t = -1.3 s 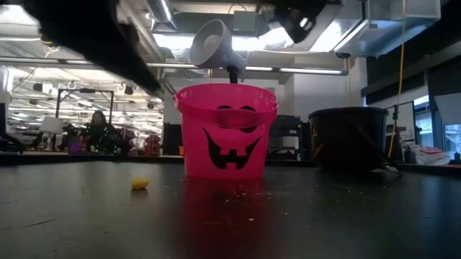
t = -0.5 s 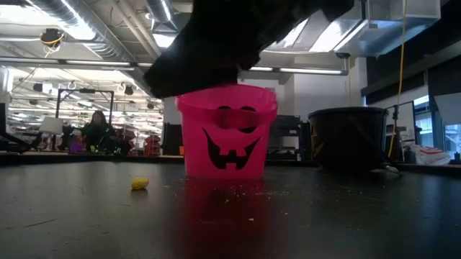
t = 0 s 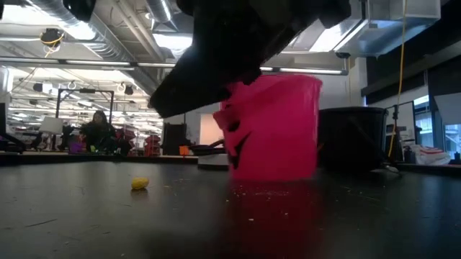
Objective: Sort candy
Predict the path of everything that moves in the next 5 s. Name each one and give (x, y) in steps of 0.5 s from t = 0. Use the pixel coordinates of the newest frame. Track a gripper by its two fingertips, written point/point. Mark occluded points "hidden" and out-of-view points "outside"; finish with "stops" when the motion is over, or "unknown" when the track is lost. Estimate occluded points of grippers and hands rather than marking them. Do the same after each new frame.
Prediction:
yellow candy: (140, 183) (140, 183) (140, 183) (139, 184) (135, 185) (131, 186) (130, 146) (125, 129) (115, 194) stops
right gripper: (151, 103)/(162, 115) (144, 120)/(153, 129) (137, 137)/(145, 143) (131, 154)/(137, 158) (133, 173)/(134, 173) (135, 188)/(132, 185) (136, 147)/(133, 143) (135, 84)/(133, 80) outside outside (147, 49)/(164, 55)

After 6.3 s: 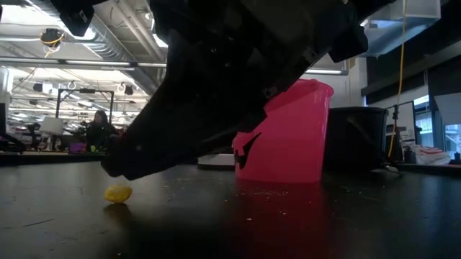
yellow candy: (118, 194) (122, 193) (126, 193) (130, 193) hidden hidden hidden hidden hidden hidden hidden
right gripper: (106, 169)/(130, 177) (104, 179)/(128, 183) (103, 188)/(127, 189) (101, 198)/(125, 196) outside outside outside outside outside outside outside

